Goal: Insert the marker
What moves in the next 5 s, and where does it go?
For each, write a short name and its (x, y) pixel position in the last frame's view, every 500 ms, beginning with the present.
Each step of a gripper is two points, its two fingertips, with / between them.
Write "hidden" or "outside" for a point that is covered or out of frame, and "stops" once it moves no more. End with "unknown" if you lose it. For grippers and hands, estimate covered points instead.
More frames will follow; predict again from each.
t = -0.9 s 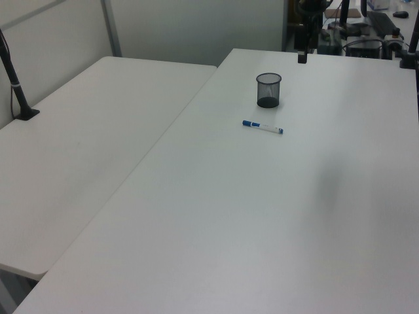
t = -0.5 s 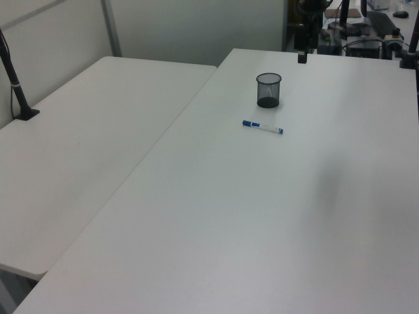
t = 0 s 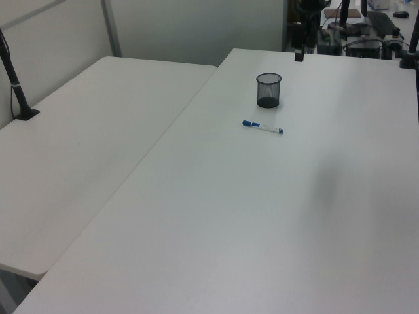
blue and white marker: (263, 127) (263, 127) (263, 127) (263, 127) (263, 127) (263, 127) (263, 127) (263, 127) (264, 126) (261, 121) (258, 96)
gripper: (310, 47)/(299, 61) (302, 47)/(290, 59) (280, 68)/(268, 81) (263, 92)/(251, 106) (255, 106)/(245, 118) (250, 116)/(242, 125) (250, 118)/(245, 125) (251, 118)/(244, 125) (250, 121)/(246, 125) (248, 119)/(246, 122) (242, 93)/(240, 96)

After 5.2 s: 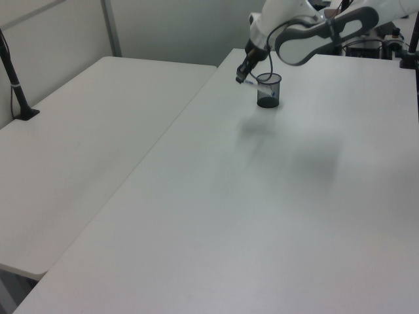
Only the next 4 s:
blue and white marker: (257, 86) (257, 61) (262, 56) (264, 66) (264, 75) (266, 86) stops
gripper: (242, 79)/(239, 82) (244, 47)/(242, 49) (250, 42)/(247, 44) (253, 53)/(250, 55) (255, 57)/(248, 62) (256, 53)/(242, 64) (238, 58)/(224, 69) (257, 58)/(244, 72) (291, 54)/(279, 69)

